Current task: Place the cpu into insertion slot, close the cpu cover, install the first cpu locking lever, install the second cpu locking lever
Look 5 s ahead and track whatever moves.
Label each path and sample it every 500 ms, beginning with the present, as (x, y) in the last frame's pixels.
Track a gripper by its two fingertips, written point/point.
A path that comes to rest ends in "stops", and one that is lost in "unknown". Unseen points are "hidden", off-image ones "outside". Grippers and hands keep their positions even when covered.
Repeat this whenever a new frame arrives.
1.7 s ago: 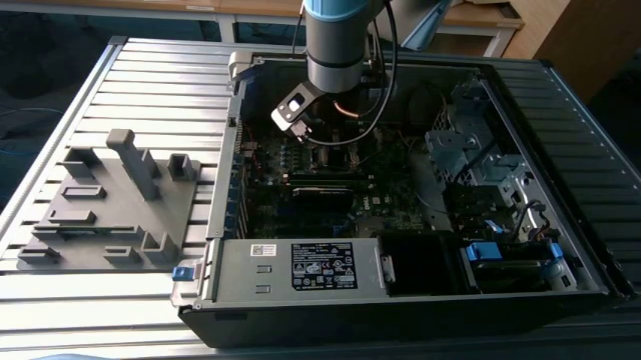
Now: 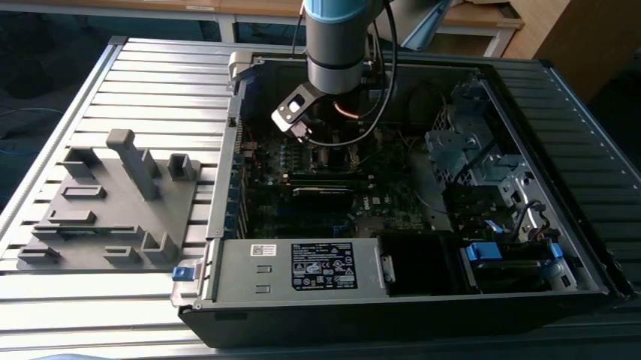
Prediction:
gripper: (335, 169)/(333, 150) (335, 170)/(333, 149) (336, 167)/(334, 146) (336, 166)/(334, 144) (336, 166)/(334, 144) (336, 163)/(334, 148) (335, 159)/(335, 153) stops

